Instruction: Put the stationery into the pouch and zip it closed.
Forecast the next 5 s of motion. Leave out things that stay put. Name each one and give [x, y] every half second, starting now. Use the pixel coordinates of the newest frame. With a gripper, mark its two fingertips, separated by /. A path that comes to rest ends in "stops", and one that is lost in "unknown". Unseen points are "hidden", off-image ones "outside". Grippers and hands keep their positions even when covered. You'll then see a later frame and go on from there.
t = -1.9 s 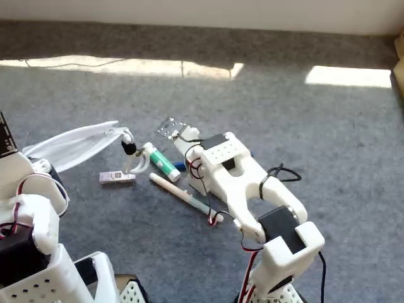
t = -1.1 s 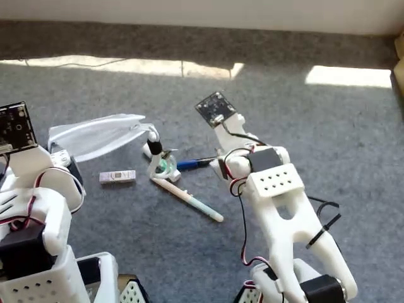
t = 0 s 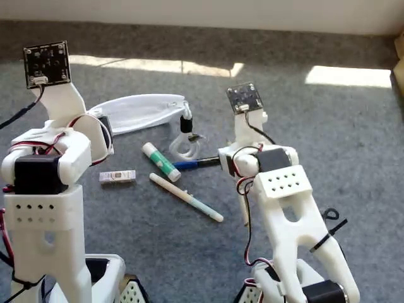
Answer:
white mesh zipper pouch: [135, 115] [131, 116] [130, 116] [130, 117] [130, 117] [130, 117] [131, 118] [132, 119] [131, 117] [119, 117] [82, 118]
beige pen: [238, 183] [217, 162] [189, 139] [158, 117] [134, 101] [139, 91] [140, 101] [138, 116] [136, 120] [128, 121] hidden
left gripper: [96, 119]/[102, 121] [91, 119]/[98, 121] [90, 119]/[97, 121] [90, 119]/[97, 122] [90, 119]/[97, 122] [90, 119]/[97, 122] [91, 120]/[97, 122] [91, 120]/[97, 122] [89, 119]/[96, 122] [78, 120]/[84, 123] [43, 124]/[49, 127]
right gripper: [231, 163]/[240, 161] [208, 132]/[219, 130] [182, 112]/[196, 109] [155, 96]/[173, 91] [134, 83]/[153, 77] [134, 75]/[149, 72] [133, 90]/[146, 86] [134, 107]/[148, 100] [139, 109]/[154, 98] [141, 109]/[159, 96] [145, 116]/[163, 102]

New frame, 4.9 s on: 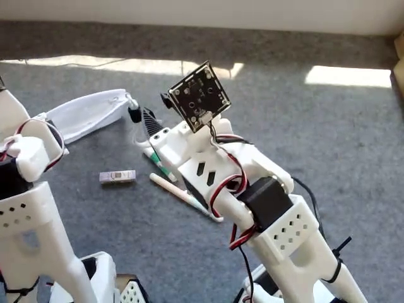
white mesh zipper pouch: [83, 117] [76, 118] [70, 119] [69, 119] [68, 119] [68, 119] [68, 119] [69, 120] [69, 121] [81, 121] [107, 123]
beige pen: hidden hidden hidden hidden hidden hidden hidden hidden hidden [73, 128] [92, 123]
left gripper: [44, 124]/[50, 127] [38, 125]/[43, 129] [32, 127]/[38, 130] [30, 128]/[36, 131] [29, 128]/[35, 132] [28, 129]/[34, 132] [28, 129]/[34, 132] [29, 130]/[35, 133] [30, 130]/[35, 133] [43, 128]/[49, 131] [73, 129]/[80, 131]
right gripper: [143, 108]/[162, 94] [152, 147]/[170, 133] [160, 180]/[176, 165] [162, 186]/[177, 171] [164, 191]/[178, 178] [166, 194]/[178, 181] [168, 193]/[178, 182] [171, 193]/[178, 185] [173, 198]/[179, 191] [169, 201]/[176, 193] [160, 181]/[169, 172]

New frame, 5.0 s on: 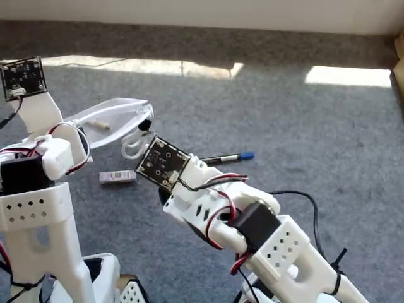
white mesh zipper pouch: [107, 123] [109, 123] [126, 124] [140, 124] [141, 125] [140, 127] [138, 129] [136, 128] [130, 126] [99, 123] [80, 123]
beige pen: [92, 123] [94, 123] hidden hidden hidden [134, 128] [135, 129] [135, 128] [131, 125] [101, 126] [82, 128]
pastel pink and blue pen: hidden [165, 160] [154, 135] [143, 115] [130, 117] [128, 130] [127, 142] [123, 133] [118, 130] [90, 130] [71, 133]
left gripper: [73, 129]/[80, 131] [75, 129]/[81, 131] [91, 126]/[97, 128] [103, 124]/[109, 126] [102, 124]/[109, 126] [101, 125]/[107, 127] [97, 125]/[104, 127] [96, 124]/[103, 127] [89, 124]/[95, 126] [58, 125]/[64, 128] [38, 127]/[44, 130]
right gripper: [160, 181]/[169, 172] [141, 150]/[155, 139] [135, 126]/[151, 115] [127, 106]/[144, 95] [114, 106]/[129, 97] [119, 129]/[131, 119] [130, 148]/[139, 139] [136, 155]/[150, 139] [146, 162]/[162, 145] [155, 163]/[172, 146] [174, 153]/[191, 137]

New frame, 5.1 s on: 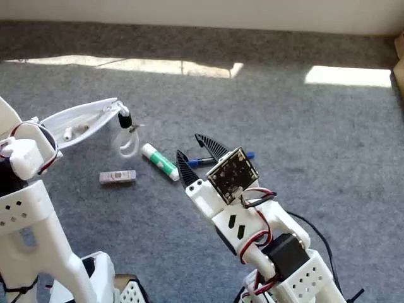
white mesh zipper pouch: [77, 123] [69, 124] [66, 123] [65, 123] [65, 122] [65, 122] [65, 122] [65, 122] [69, 122] [76, 121] [83, 121]
beige pen: [79, 128] [70, 130] [67, 131] [66, 130] [66, 130] [66, 130] [66, 130] [66, 130] [68, 129] [72, 127] [75, 126]
pastel pink and blue pen: [68, 133] [61, 135] [57, 135] [57, 135] [57, 135] [57, 135] [57, 135] [57, 135] [59, 134] [62, 132] [66, 131]
green and white glue stick: [162, 162] [162, 162] [162, 162] hidden hidden hidden hidden hidden hidden hidden [175, 181]
left gripper: [35, 128]/[41, 131] [28, 129]/[34, 133] [26, 131]/[32, 134] [26, 130]/[32, 133] [26, 130]/[32, 133] [26, 130]/[32, 133] [26, 130]/[32, 133] [26, 130]/[32, 133] [31, 129]/[37, 132] [39, 127]/[45, 130] [48, 126]/[54, 129]
right gripper: [178, 150]/[195, 134] [170, 153]/[189, 140] [166, 168]/[184, 153] [162, 171]/[178, 156] [161, 172]/[175, 158] [164, 174]/[175, 162] [165, 175]/[175, 164] [164, 175]/[173, 164] [164, 176]/[173, 165] [164, 177]/[174, 167] [164, 178]/[175, 169]

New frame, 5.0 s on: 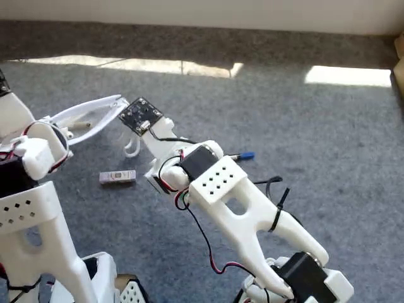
white mesh zipper pouch: [83, 121] [109, 122] [135, 124] [135, 124] [135, 124] [136, 125] [136, 125] [137, 126] [136, 126] [135, 126] [131, 125]
beige pen: [75, 126] [102, 127] [129, 128] stops
pastel pink and blue pen: [66, 131] [92, 130] [119, 130] [119, 130] [119, 130] [119, 130] [120, 131] [121, 131] [121, 131] [120, 131] [118, 131]
green and white glue stick: [175, 181] [172, 170] [169, 159] [165, 141] [156, 127] [151, 116] [150, 111] [153, 116] [154, 124] [148, 125] [137, 123]
left gripper: [48, 126]/[54, 129] [71, 124]/[77, 127] [95, 122]/[101, 125] [95, 122]/[101, 125] [95, 122]/[101, 125] [96, 122]/[102, 125] [97, 123]/[103, 125] [98, 123]/[104, 126] [97, 123]/[104, 125] [95, 122]/[101, 125] [89, 122]/[96, 125]
right gripper: [164, 178]/[175, 169] [157, 165]/[171, 155] [151, 153]/[168, 141] [149, 136]/[169, 123] [142, 123]/[162, 110] [138, 111]/[157, 100] [136, 105]/[156, 95] [142, 112]/[159, 100] [150, 122]/[166, 106] [152, 131]/[169, 112] [154, 140]/[169, 123]

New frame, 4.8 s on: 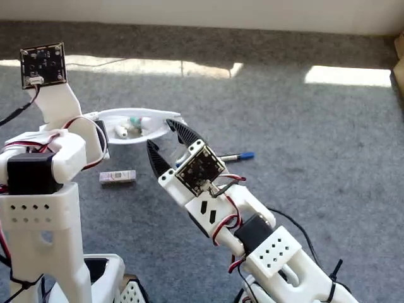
white mesh zipper pouch: [135, 126] [126, 124] [112, 124] [91, 124] [78, 124] [75, 125] [72, 125] [72, 125] [76, 124] [97, 124] [130, 124]
beige pen: [131, 129] [125, 129] [113, 130] [90, 131] [77, 133] [74, 134] [71, 134] [71, 134] [76, 133] [98, 132] [129, 132]
pastel pink and blue pen: [120, 131] [115, 131] [105, 131] [86, 133] [74, 134] [71, 135] [68, 136] [68, 136] [71, 135] [91, 134] [121, 134]
green and white glue stick: [140, 124] [133, 122] [121, 121] [104, 119] [93, 118] [91, 118] [88, 118] [88, 118] [92, 118] [111, 119] [140, 122]
blue and black marker: [213, 160] [213, 160] [213, 160] [213, 160] [213, 160] [212, 160] [211, 160] hidden [214, 181] hidden [210, 152]
left gripper: [93, 122]/[100, 125] [84, 122]/[90, 125] [69, 123]/[75, 125] [48, 125]/[54, 128] [35, 127]/[41, 130] [31, 128]/[37, 131] [28, 129]/[34, 132] [28, 129]/[34, 132] [33, 128]/[38, 131] [55, 125]/[61, 128] [87, 122]/[94, 125]
right gripper: [148, 140]/[167, 119] [162, 140]/[173, 128] [171, 144]/[178, 138] [175, 155]/[182, 148] [180, 164]/[189, 156] [186, 167]/[195, 158] [190, 169]/[197, 160] [192, 171]/[197, 164] [193, 164]/[199, 157] [196, 144]/[203, 140] [201, 126]/[210, 124]

